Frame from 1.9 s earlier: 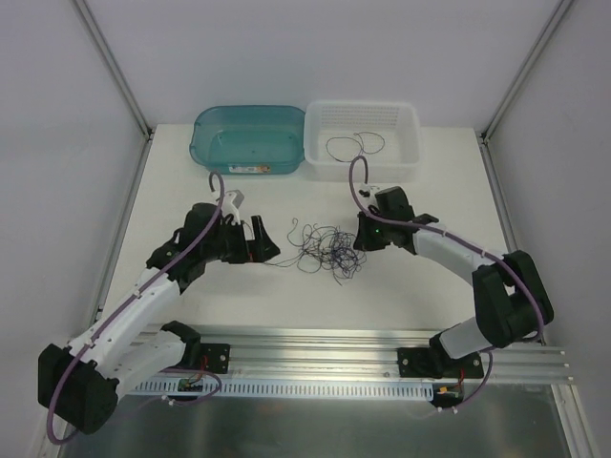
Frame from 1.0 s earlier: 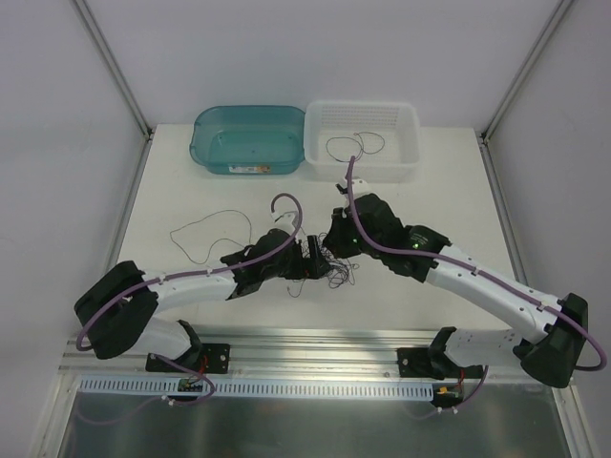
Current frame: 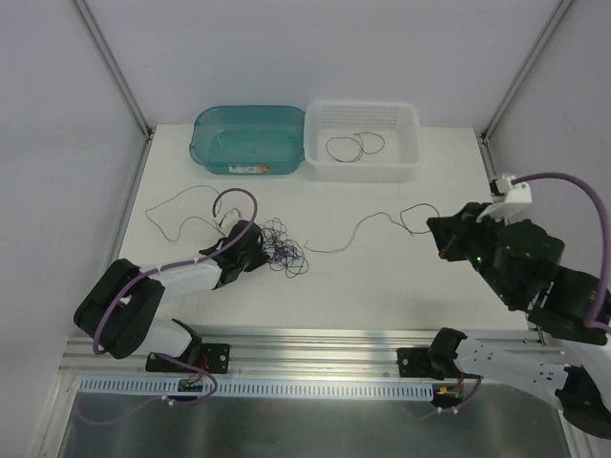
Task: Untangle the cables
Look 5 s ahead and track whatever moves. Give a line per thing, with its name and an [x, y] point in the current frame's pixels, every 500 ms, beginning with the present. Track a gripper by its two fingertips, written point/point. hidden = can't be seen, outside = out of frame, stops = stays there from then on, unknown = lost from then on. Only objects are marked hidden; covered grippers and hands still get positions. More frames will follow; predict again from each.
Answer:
tangled bundle of dark cables: [281, 249] [268, 246] [266, 245] [265, 244] [265, 244] [265, 244] [265, 244] [265, 244] [281, 245] [308, 249] [326, 253]
short thin dark cable: [380, 226] [452, 241] [407, 197] [380, 128] [377, 133] [378, 142] stops
long thin dark cable: [194, 216] [188, 210] [188, 215] [188, 214] [188, 214] [188, 214] [188, 212] [189, 210] [202, 215] [222, 222] [236, 221]
robot's left gripper: [265, 255]/[266, 254] [251, 255]/[257, 251] [234, 218]/[265, 210] [205, 235]/[238, 232] [201, 234]/[235, 232] [203, 235]/[238, 234] [219, 242]/[251, 241] [230, 253]/[259, 250] [230, 253]/[260, 249] [233, 248]/[261, 245] [263, 245]/[287, 258]
robot's right gripper: [431, 218]/[431, 218] [445, 232]/[445, 232] [414, 190]/[414, 190] [402, 88]/[402, 88] [384, 88]/[390, 90] [360, 132]/[384, 135] [307, 224]/[320, 221] [278, 250]/[295, 246] [287, 249]/[287, 249] [339, 254]/[339, 254] [348, 265]/[348, 265]

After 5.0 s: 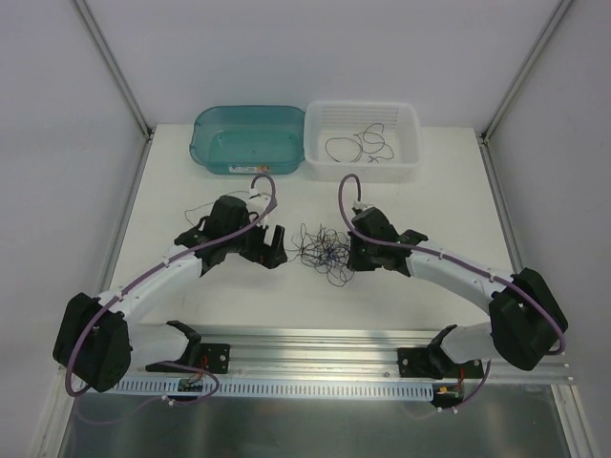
tangled bundle of dark cables: [326, 253] [328, 257] [334, 252] [359, 242] [368, 253] [352, 257] [337, 260] [363, 261] [392, 254] [416, 237] [397, 250]
long thin dark cable: [236, 221] [237, 222] [238, 221] [263, 218] [244, 228] [243, 230] [245, 230] [254, 226] [264, 223] [269, 227] [259, 239]
robot's left gripper: [262, 245]/[286, 257] [283, 252]/[299, 268] [288, 249]/[289, 250] [218, 202]/[219, 202] [166, 224]/[167, 223] [188, 218]/[189, 218] [199, 216]/[200, 216] [197, 215]/[198, 214] [182, 219]/[183, 218] [161, 229]/[162, 229] [174, 229]/[178, 227]
robot's right gripper: [348, 265]/[348, 265] [348, 268]/[348, 268] [355, 266]/[355, 266] [399, 256]/[399, 256] [427, 262]/[427, 262] [401, 259]/[422, 265] [322, 250]/[345, 242] [311, 259]/[324, 254] [389, 239]/[389, 239] [474, 223]/[474, 223] [431, 220]/[431, 220]

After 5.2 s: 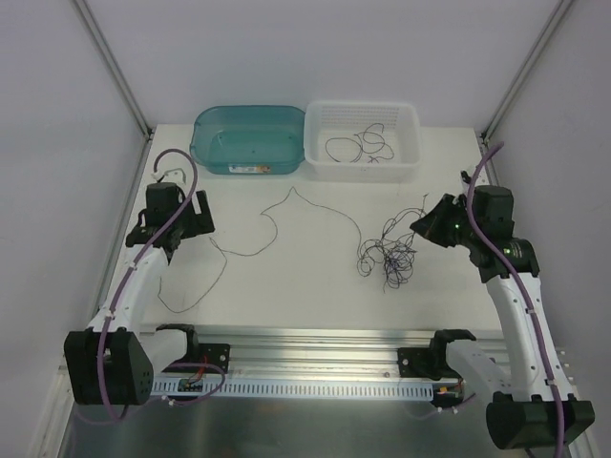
tangled bundle of dark cables: [390, 254] [389, 264] [389, 270] [387, 275] [387, 277] [392, 279] [402, 286] [402, 288] stops
long thin dark cable: [256, 242] [252, 246] [251, 247] [251, 248] [250, 248] [238, 249] [215, 263] [213, 272] [208, 273] stops
robot's left gripper: [182, 226]/[211, 221] [254, 242]/[283, 238] [321, 230]/[350, 228] [346, 232]/[373, 235] [363, 241]/[371, 243] [303, 210]/[304, 210] [195, 174]/[196, 174] [207, 228]/[208, 228] [192, 260]/[216, 246] [199, 288]/[223, 270] [208, 277]/[222, 266]
robot's right gripper: [413, 225]/[413, 225] [401, 240]/[401, 240] [408, 255]/[408, 255] [403, 266]/[403, 266] [400, 267]/[400, 267] [416, 269]/[416, 269] [434, 269]/[434, 269] [401, 266]/[405, 266] [366, 269]/[391, 268] [356, 273]/[386, 268] [354, 274]/[384, 268]

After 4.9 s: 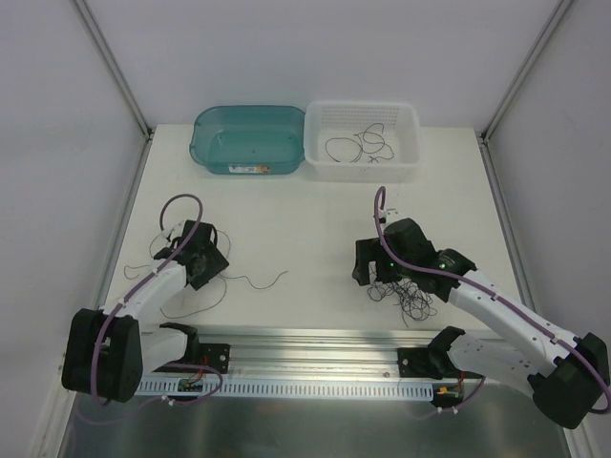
long thin dark cable: [204, 272] [204, 270] [202, 253] [232, 199] [247, 167] [250, 164] [251, 163] [251, 163] [251, 162] stops
robot's left gripper: [207, 279]/[223, 267] [214, 266]/[215, 266] [212, 241]/[213, 240] [212, 144]/[213, 144] [221, 50]/[221, 50] [236, 90]/[256, 85] [221, 127]/[253, 122] [244, 189]/[268, 195] [255, 172]/[266, 174] [256, 173]/[263, 175] [258, 178]/[260, 179]

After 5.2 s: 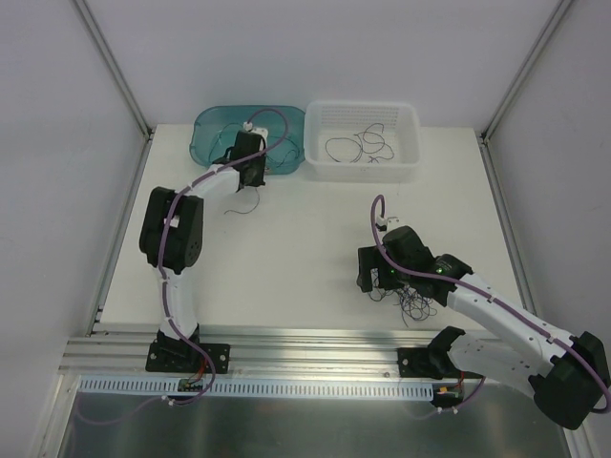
tangled bundle of dark cables: [402, 292] [402, 292] [402, 292] [402, 292] [402, 292] [402, 292] [402, 292] [402, 292] [402, 292] [400, 289] [387, 285]
long thin dark cable: [252, 158] [254, 153] [255, 150] [254, 149] [254, 149] [254, 149] [254, 149] [254, 149] [256, 145] stops
robot's left gripper: [257, 179]/[258, 179] [246, 107]/[247, 108] [229, 121]/[255, 119] [216, 177]/[239, 166] [219, 188]/[230, 174] [225, 197]/[233, 184] [229, 193]/[231, 188] [228, 191]/[229, 190] [226, 119]/[227, 118] [221, 147]/[242, 129] [213, 175]/[241, 164]
robot's right gripper: [359, 281]/[389, 275] [359, 281]/[389, 275] [359, 282]/[389, 276] [359, 282]/[389, 276] [360, 283]/[390, 277] [360, 284]/[390, 278] [360, 284]/[390, 278] [360, 284]/[390, 278] [360, 284]/[390, 278] [369, 283]/[401, 278] [395, 272]/[423, 278]

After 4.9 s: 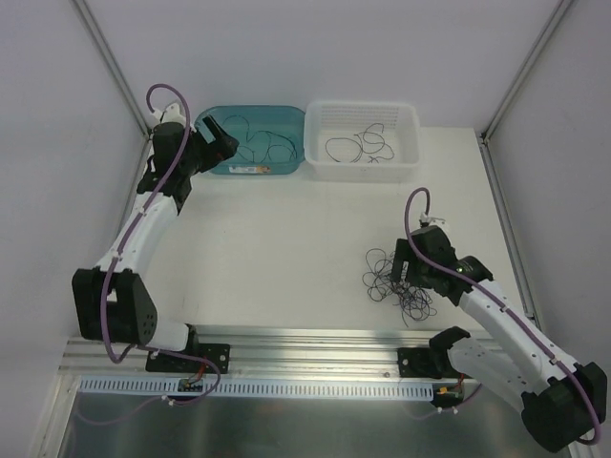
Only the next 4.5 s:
tangled bundle of dark cables: [399, 287] [352, 280] [316, 274] [311, 273] [311, 273] [321, 272] [347, 267] [354, 268] [347, 273] [345, 276]
robot's left gripper: [210, 155]/[237, 141] [217, 220]/[246, 215] [233, 247]/[260, 245] [264, 261]/[287, 265] [283, 266]/[283, 266] [283, 258]/[284, 258] [212, 207]/[213, 207] [131, 188]/[133, 187] [175, 224]/[178, 224] [207, 250]/[237, 247]
robot's right gripper: [394, 273]/[425, 278] [361, 279]/[372, 279] [289, 250]/[309, 246] [324, 266]/[346, 262] [304, 267]/[326, 262] [307, 265]/[317, 263] [351, 261]/[356, 262] [382, 259]/[390, 260] [385, 259]/[399, 262] [357, 260]/[386, 258]

